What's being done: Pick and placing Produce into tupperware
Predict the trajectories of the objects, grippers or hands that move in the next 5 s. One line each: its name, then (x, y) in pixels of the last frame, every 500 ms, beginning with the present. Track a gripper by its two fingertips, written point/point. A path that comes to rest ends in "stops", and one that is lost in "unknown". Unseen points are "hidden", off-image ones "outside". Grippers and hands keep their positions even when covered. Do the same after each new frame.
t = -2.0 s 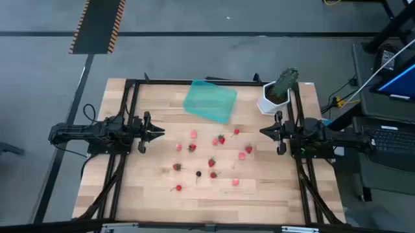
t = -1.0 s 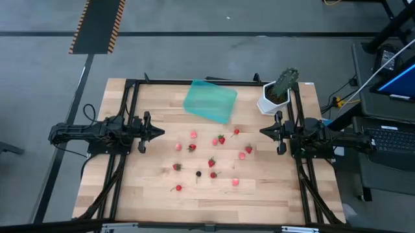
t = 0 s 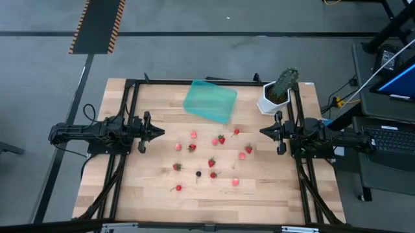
robot's left gripper: (165, 132)/(165, 133) (165, 131)/(165, 134) (165, 131)/(165, 134) (165, 131)/(165, 134) (165, 132)/(165, 134) (165, 132)/(165, 133) (165, 130)/(165, 131) (166, 131)/(166, 131) (167, 136)/(167, 136) (173, 133)/(173, 133) (185, 128)/(185, 128)

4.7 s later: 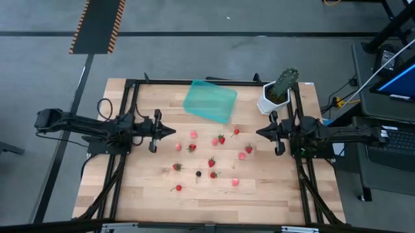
robot's left gripper: (177, 131)/(177, 131) (186, 127)/(186, 127) (184, 126)/(184, 126) stops
robot's right gripper: (256, 132)/(256, 132) (256, 131)/(256, 131) (253, 135)/(253, 135) (253, 140)/(253, 139) (251, 148)/(253, 142) (251, 153)/(254, 146) (249, 153)/(252, 146) stops

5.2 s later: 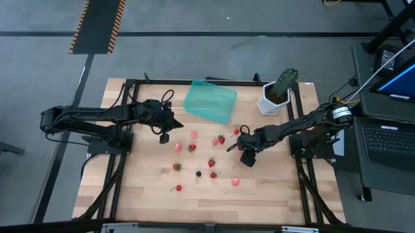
red strawberry: hidden hidden hidden hidden hidden (250, 126) (250, 126) (253, 129) (255, 125) (257, 120) (247, 115)
robot's right gripper: (246, 154)/(250, 148) (247, 153)/(249, 149) (246, 154)/(248, 149) (246, 150)/(248, 145) (249, 136)/(251, 131) (248, 131)/(250, 125) (247, 128)/(249, 123) (251, 136)/(251, 130) (252, 133)/(252, 127) (253, 124)/(254, 118) (251, 121)/(253, 116)

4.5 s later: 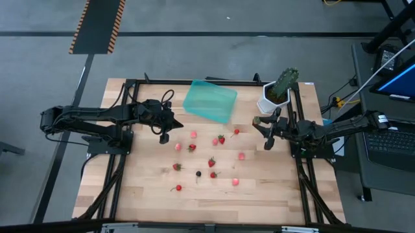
red strawberry: (257, 120) (247, 115) (238, 110) (228, 105) (225, 98) (224, 95) (222, 102) (219, 108) (219, 110) stops
robot's right gripper: (253, 124)/(254, 118) (251, 121)/(253, 116) (240, 117)/(241, 112) (225, 107)/(226, 102) (222, 95)/(225, 91) (222, 97)/(224, 93) (220, 106)/(221, 102) (217, 110)/(219, 106) (217, 112)/(219, 108) (217, 113)/(219, 108) (217, 109)/(218, 107)

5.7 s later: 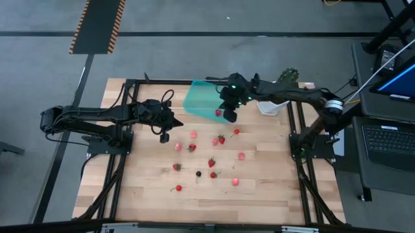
robot's left gripper: (183, 125)/(183, 125) (183, 125)/(183, 125) (177, 126)/(177, 126) (172, 129)/(172, 129) (173, 131)/(173, 131) (173, 133)/(173, 133) stops
robot's right gripper: (220, 108)/(220, 108) (234, 116)/(234, 116) (240, 122)/(240, 122) (240, 126)/(240, 126) (250, 132)/(250, 131) (254, 139)/(254, 139) (252, 142)/(252, 141) (249, 148)/(249, 147) (243, 159)/(243, 159) (245, 162)/(245, 158) (244, 161)/(245, 153)

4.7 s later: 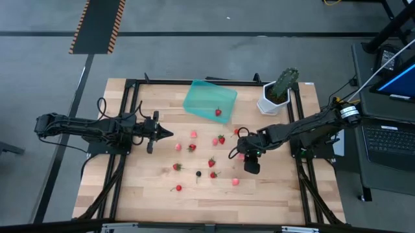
pink raspberry: (242, 156) hidden hidden hidden hidden hidden hidden hidden (246, 142) stops
robot's right gripper: (245, 162)/(245, 156) (244, 160)/(245, 153) (242, 161)/(243, 154) (239, 162)/(240, 155) (240, 162)/(241, 155) (240, 160)/(240, 156) (239, 160)/(240, 157) (241, 152)/(241, 148) (245, 146)/(245, 142) (245, 147)/(245, 144) (244, 144)/(244, 140)

